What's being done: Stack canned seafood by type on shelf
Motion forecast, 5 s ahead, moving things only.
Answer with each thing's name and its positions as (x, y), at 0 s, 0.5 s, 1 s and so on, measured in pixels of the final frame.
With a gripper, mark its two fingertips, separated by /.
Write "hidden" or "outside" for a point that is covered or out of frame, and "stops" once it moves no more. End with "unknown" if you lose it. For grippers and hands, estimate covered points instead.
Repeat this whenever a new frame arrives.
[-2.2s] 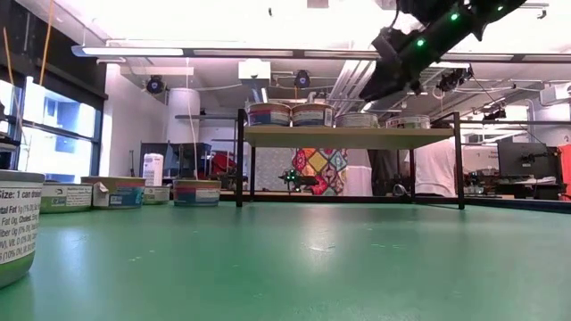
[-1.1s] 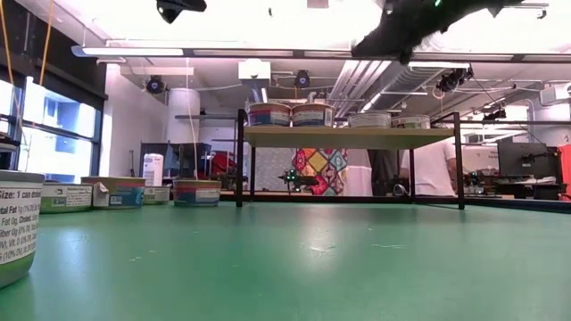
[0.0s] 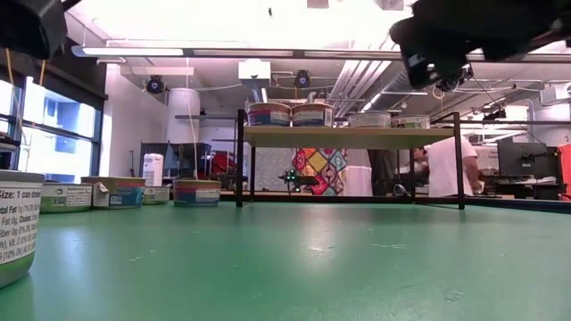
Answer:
blue Wild Planet can: hidden (236, 200) (290, 198) (290, 198) (294, 199) (295, 198) (293, 195) (293, 190) (295, 181) (299, 77) (274, 54)
green and white tuna can: (14, 227) (23, 231) stops
robot's left gripper: outside (212, 124)/(212, 124) (224, 133)/(224, 133) (233, 162)/(233, 162) (281, 182)/(281, 182) (263, 201)/(263, 201) (258, 206)/(258, 206) (256, 207)/(256, 207) (265, 192)/(265, 192) (219, 81)/(219, 81) (193, 71)/(193, 71)
robot's right gripper: (409, 16)/(390, 33) (357, 2)/(346, 18) (318, 99)/(318, 109) (338, 177)/(330, 177) (340, 156)/(341, 167) (342, 140)/(332, 141) (330, 199)/(303, 152) (321, 218)/(302, 169) (305, 201)/(299, 176) (315, 79)/(311, 63) (277, 45)/(276, 36)

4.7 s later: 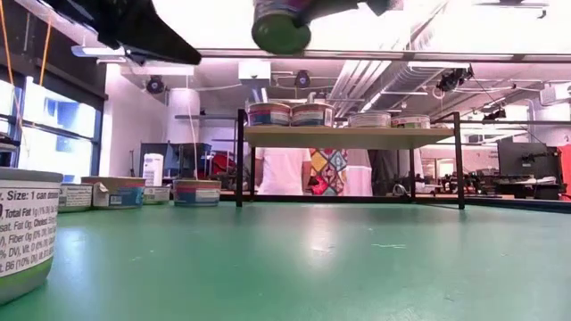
blue Wild Planet can: (281, 22) (269, 76) (271, 94) (273, 107) stops
green and white tuna can: (25, 232) (25, 232) (25, 232) (25, 232) (25, 232) (25, 232) (25, 232) (25, 232) (26, 232) (119, 224) (242, 211)
robot's left gripper: (201, 61)/(201, 61) (191, 80)/(191, 80) (191, 82)/(191, 82) (191, 81)/(191, 81) (191, 81)/(191, 81) (180, 86)/(180, 86) (188, 112)/(188, 112) (188, 62)/(188, 62) outside (118, 202)/(118, 202) (219, 84)/(219, 84)
robot's right gripper: (296, 22)/(294, 9) (274, 71)/(275, 64) (276, 108)/(276, 101) (278, 112)/(278, 103) (277, 108)/(276, 98) (264, 73)/(265, 71) (278, 144)/(271, 141) (304, 144)/(299, 152) (309, 169)/(305, 169) (301, 178)/(299, 177) (351, 144)/(348, 140)

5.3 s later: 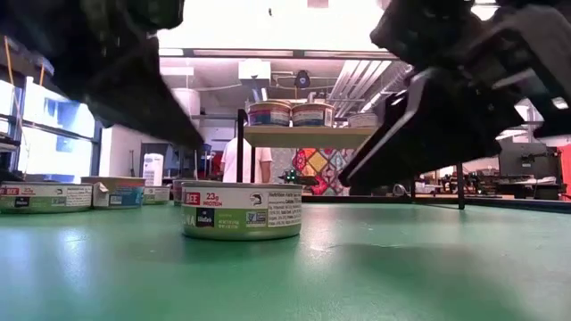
green and white tuna can: (242, 211) (257, 211) (224, 211) (221, 211) (217, 210) (214, 209) (214, 209) (215, 209) (218, 209) (217, 206) (214, 197)
robot's left gripper: (200, 144)/(200, 144) (215, 194)/(215, 194) (258, 192)/(258, 192) (226, 161)/(226, 161) (223, 189)/(223, 189) (197, 194)/(197, 194) (196, 182)/(196, 182) (188, 191)/(188, 191) (186, 184)/(186, 184) (190, 186)/(190, 186) (186, 193)/(186, 193)
robot's right gripper: (350, 184)/(341, 181) (304, 225)/(289, 218) (260, 230)/(260, 224) (264, 230)/(272, 223) (284, 206)/(291, 196) (304, 196)/(309, 186) (315, 153)/(315, 149) (316, 156)/(316, 152) (315, 155)/(315, 151) (315, 153)/(314, 151) (317, 161)/(294, 124)

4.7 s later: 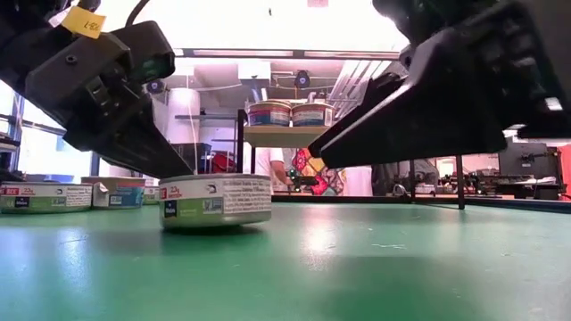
green and white tuna can: (215, 202) (214, 193) (213, 185) (264, 132) (315, 79) (353, 81) (388, 97) (398, 108) (400, 111) (403, 115) (402, 117)
robot's left gripper: (186, 191)/(186, 191) (186, 193)/(186, 193) (188, 192)/(188, 192) (189, 192)/(189, 192) (178, 172)/(178, 172) (189, 154)/(189, 154) stops
robot's right gripper: (324, 157)/(312, 153) (296, 168)/(276, 123) (257, 201)/(238, 142) (228, 179)/(224, 158) (305, 117)/(298, 101) (373, 34)/(374, 27) (396, 92)/(396, 85) (399, 111)/(399, 105) (402, 114)/(401, 106) (407, 118)/(404, 106) (419, 106)/(413, 93)

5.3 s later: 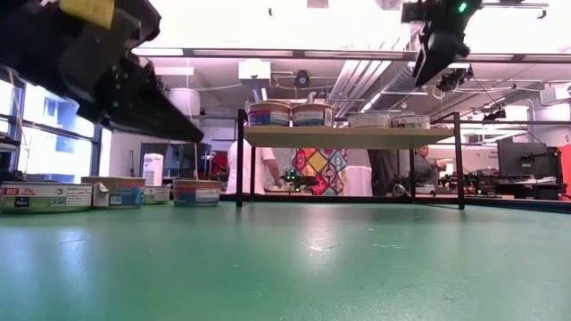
blue can with red stripe: hidden hidden hidden hidden (128, 202) (156, 193) (184, 184) (212, 176) (237, 177) (240, 177) (248, 177)
robot's left gripper: (201, 138)/(201, 138) (191, 115)/(191, 115) outside outside (184, 115)/(184, 115) (215, 111)/(215, 111) (207, 179)/(207, 179) (200, 191)/(200, 191) (207, 183)/(207, 183) (213, 179)/(213, 179) (189, 195)/(189, 195)
robot's right gripper: (416, 86)/(414, 77) (440, 18)/(417, 40) (439, 87)/(428, 107) (439, 96)/(425, 116) (438, 94)/(425, 114) (431, 95)/(420, 115) (425, 97)/(414, 119) (424, 94)/(413, 117) (327, 85)/(306, 92) (259, 124)/(227, 116) (255, 164)/(230, 153)

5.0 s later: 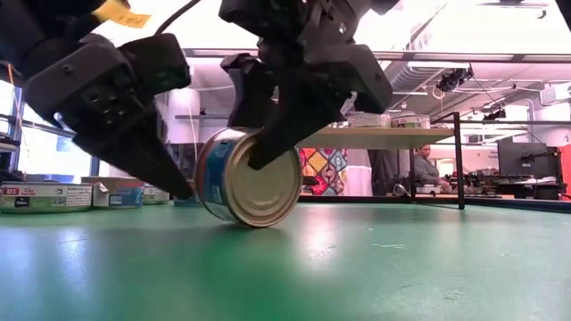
blue can with red stripe: (248, 177) (331, 85) (324, 46) (311, 96) (312, 108) stops
robot's left gripper: (189, 195)/(189, 195) (169, 189)/(169, 189) (194, 201)/(194, 201) (200, 207)/(200, 207) (200, 206)/(200, 206) (200, 206)/(200, 206) (201, 205)/(201, 205) (206, 199)/(206, 199) (134, 185)/(134, 185) (57, 143)/(57, 143) (72, 191)/(72, 191)
robot's right gripper: (255, 164)/(230, 153) (330, 76)/(312, 69) (318, 43)/(319, 36) (307, 102)/(307, 93) (307, 106)/(309, 92) (302, 106)/(302, 91) (311, 76)/(313, 64) (365, 65)/(353, 71) (391, 103)/(377, 132) (347, 150)/(343, 162) (344, 148)/(339, 159)

